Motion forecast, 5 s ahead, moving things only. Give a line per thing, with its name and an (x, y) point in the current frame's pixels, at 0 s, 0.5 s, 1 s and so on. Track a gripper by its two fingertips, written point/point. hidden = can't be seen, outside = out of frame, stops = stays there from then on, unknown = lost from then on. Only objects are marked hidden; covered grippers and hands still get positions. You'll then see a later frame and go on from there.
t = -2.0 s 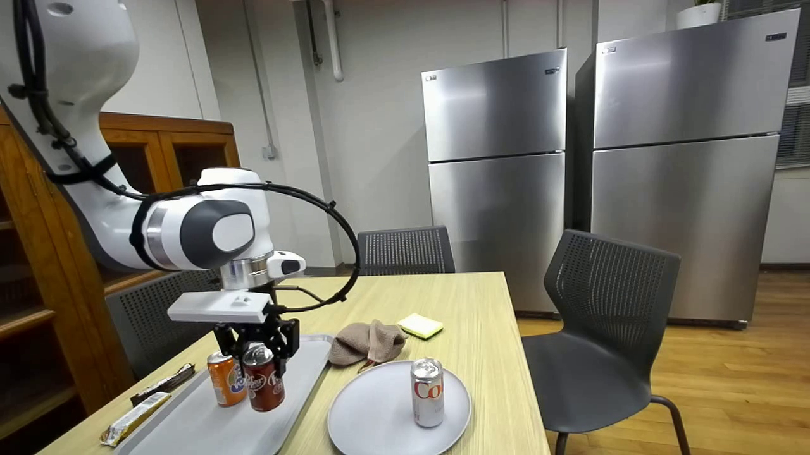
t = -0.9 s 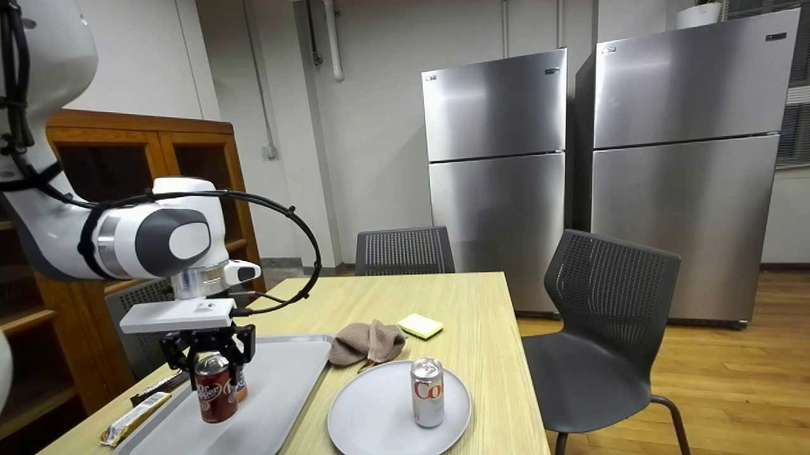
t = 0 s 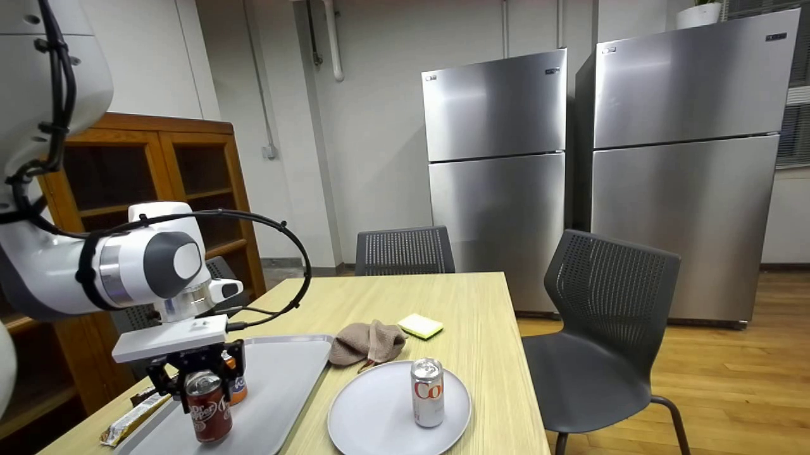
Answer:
gripper: (229, 397)/(192, 408) (228, 400)/(191, 412) (230, 402)/(194, 414) (242, 392)/(188, 407) (246, 384)/(194, 394) (244, 361)/(191, 370) (270, 350)/(223, 352) (320, 345)/(280, 339) (359, 349)/(324, 339) (396, 360)/(362, 345) (416, 367)/(383, 350)

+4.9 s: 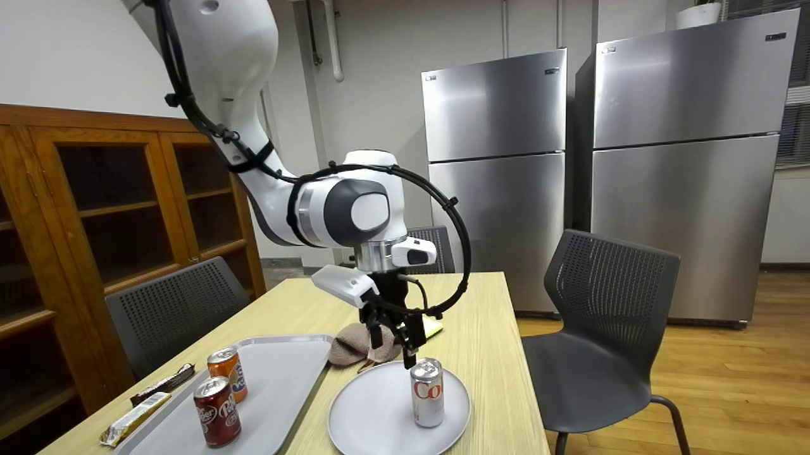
silver Diet Coke can: (428, 393) (428, 393) (428, 393) (428, 393) (428, 393) (430, 393) (424, 388) (393, 362) (352, 350) (311, 348) (281, 350)
gripper: (411, 365)/(378, 349) (427, 370)/(394, 352) (435, 375)/(401, 356) (441, 386)/(407, 366) (444, 392)/(410, 373) (441, 392)/(418, 379) (436, 388)/(412, 376) (407, 360)/(383, 352) (362, 343)/(338, 338) (321, 343)/(298, 339) (288, 343)/(264, 341)

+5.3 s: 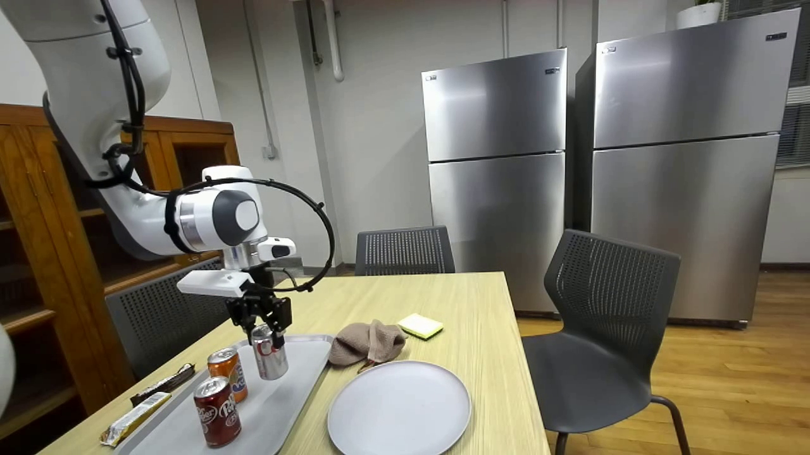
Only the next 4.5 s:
silver Diet Coke can: (270, 351) (268, 362) (274, 366) (280, 370) stops
gripper: (280, 345)/(256, 343) (278, 354)/(255, 353) (286, 359)/(264, 358) (290, 355)/(258, 353) (295, 348)/(263, 346) (300, 330)/(264, 329) (307, 319)/(266, 323) (313, 317)/(268, 323) stops

